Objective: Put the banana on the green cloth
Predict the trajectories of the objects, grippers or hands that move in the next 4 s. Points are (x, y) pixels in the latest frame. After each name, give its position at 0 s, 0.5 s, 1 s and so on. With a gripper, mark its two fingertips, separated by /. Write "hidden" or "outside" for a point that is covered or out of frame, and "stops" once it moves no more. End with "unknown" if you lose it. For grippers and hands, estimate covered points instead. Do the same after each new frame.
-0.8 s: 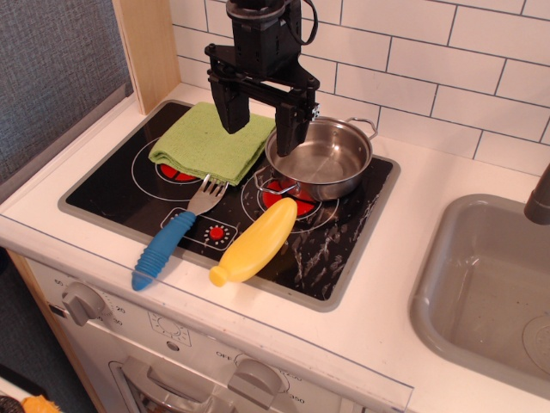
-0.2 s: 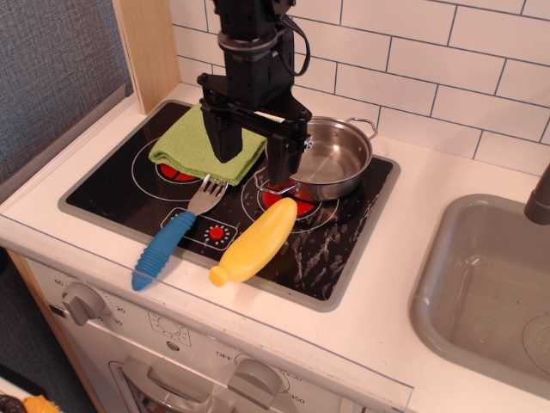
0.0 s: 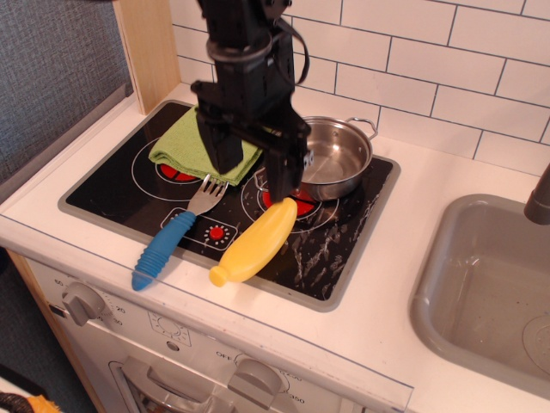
yellow toy banana: (257, 243) (259, 245) (279, 254) (268, 249) (236, 186) (204, 123) (202, 120) (205, 129) (205, 129)
black robot gripper: (226, 172)/(280, 200) (222, 244)/(277, 274) (232, 262)/(284, 294) (229, 262)/(268, 283) (204, 202)/(240, 216) (178, 141)/(213, 150) (175, 131)/(218, 140) (179, 136)/(231, 147) (189, 152)/(242, 170)

